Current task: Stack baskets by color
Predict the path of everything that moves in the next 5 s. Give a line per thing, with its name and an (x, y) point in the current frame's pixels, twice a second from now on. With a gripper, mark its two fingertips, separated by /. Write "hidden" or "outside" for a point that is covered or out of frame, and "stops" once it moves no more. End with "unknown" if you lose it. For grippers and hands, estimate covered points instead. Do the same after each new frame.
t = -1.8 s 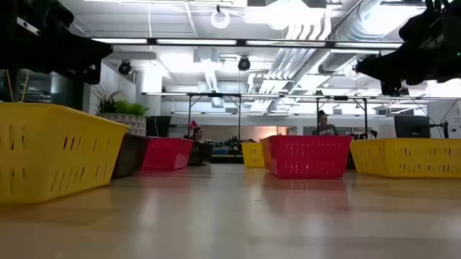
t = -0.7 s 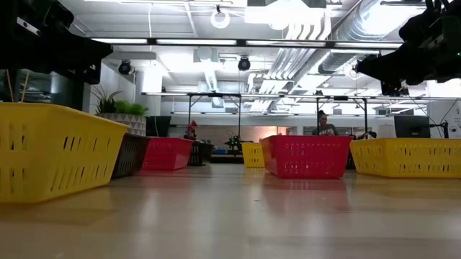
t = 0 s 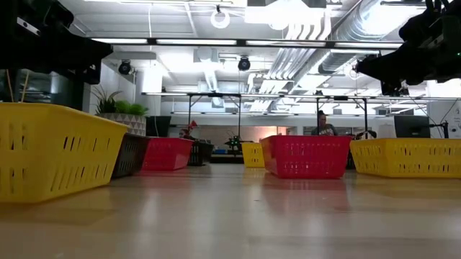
robot's left gripper: (111, 49)/(111, 49) (111, 49)/(111, 49) (111, 48)/(111, 48) (119, 10)/(119, 10) outside outside outside outside outside outside (174, 47)/(177, 38)
robot's right gripper: (357, 70)/(357, 70) (357, 70)/(357, 70) (357, 70)/(357, 70) (357, 70)/(357, 70) (357, 70)/(357, 70) (367, 10)/(367, 10) outside outside stops

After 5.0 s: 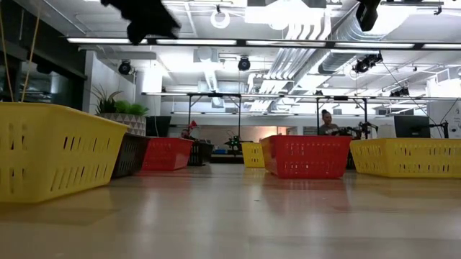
red plastic basket: (164, 154) (164, 154) (164, 154) (168, 154) (199, 111) (248, 39) (291, 89) (298, 123) (299, 134) (300, 141) (300, 141)
robot's left gripper: (174, 47)/(177, 38) (110, 119)/(128, 118) (107, 144)/(127, 142) (124, 148)/(127, 148) (175, 96)/(175, 96) (231, 29)/(232, 29) (280, 76)/(280, 76) (288, 106)/(288, 106) (286, 112)/(286, 112) (289, 100)/(293, 94) (309, 64)/(310, 64)

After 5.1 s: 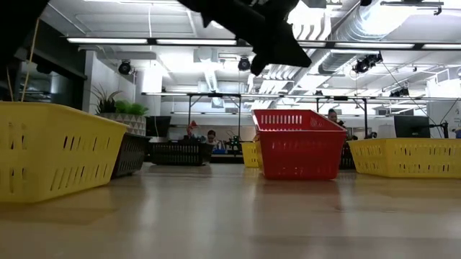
red plastic basket: (300, 141) (300, 141) (297, 151) stops
robot's left gripper: (307, 63)/(307, 63) (298, 96)/(298, 96) (292, 99)/(292, 99) outside outside outside outside outside stops
robot's right gripper: outside outside outside outside outside outside outside/(341, 2) outside outside outside outside

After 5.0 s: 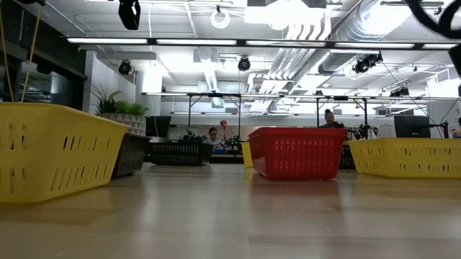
red plastic basket: (297, 151) (297, 151) (297, 151) (297, 151) (297, 151) (297, 151) (297, 151) (297, 151) (299, 151) (302, 151) (307, 151)
red plastic basket: (297, 157) (297, 157) (297, 157) (297, 157) (297, 157) (297, 157) (297, 157) (297, 157) (299, 157) (302, 157) (307, 157)
red plastic basket: hidden hidden (377, 16) (354, 37) (331, 58) (308, 79) (305, 105) (297, 124) (299, 135) (302, 141) (307, 144)
robot's right gripper: outside outside (371, 36)/(371, 37) (301, 53)/(301, 53) (318, 72)/(318, 72) (326, 89)/(326, 89) (327, 107)/(327, 107) (317, 124)/(317, 124) (321, 133)/(321, 133) (316, 132)/(322, 134) (303, 103)/(326, 114)

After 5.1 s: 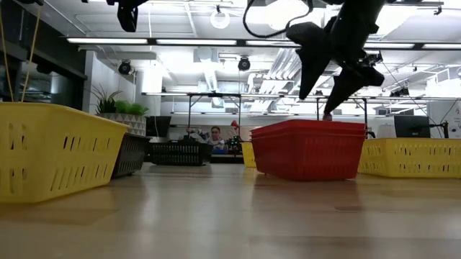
robot's right gripper: (303, 99)/(326, 111) (295, 94)/(314, 107) (290, 92)/(308, 106) (288, 89)/(305, 104) (289, 77)/(305, 94) (314, 63)/(327, 78) (351, 65)/(363, 85) (341, 54)/(347, 76) (360, 71)/(361, 84) (381, 123)/(376, 121) (388, 151)/(384, 146)

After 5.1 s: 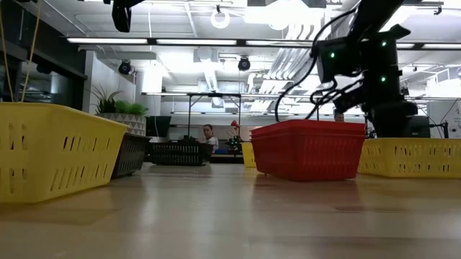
yellow plastic basket: (409, 158) (404, 158) (335, 71) (311, 90) (290, 117) (275, 136) (278, 144) (279, 152) stops
robot's right gripper: (389, 153)/(385, 148) (390, 153)/(389, 152) (348, 67)/(348, 67) (280, 89)/(280, 89) (284, 126)/(284, 126) (282, 133)/(282, 133) (284, 134)/(286, 134) (286, 113)/(301, 118) (309, 74)/(320, 83) (320, 1)/(317, 19) outside/(318, 16)

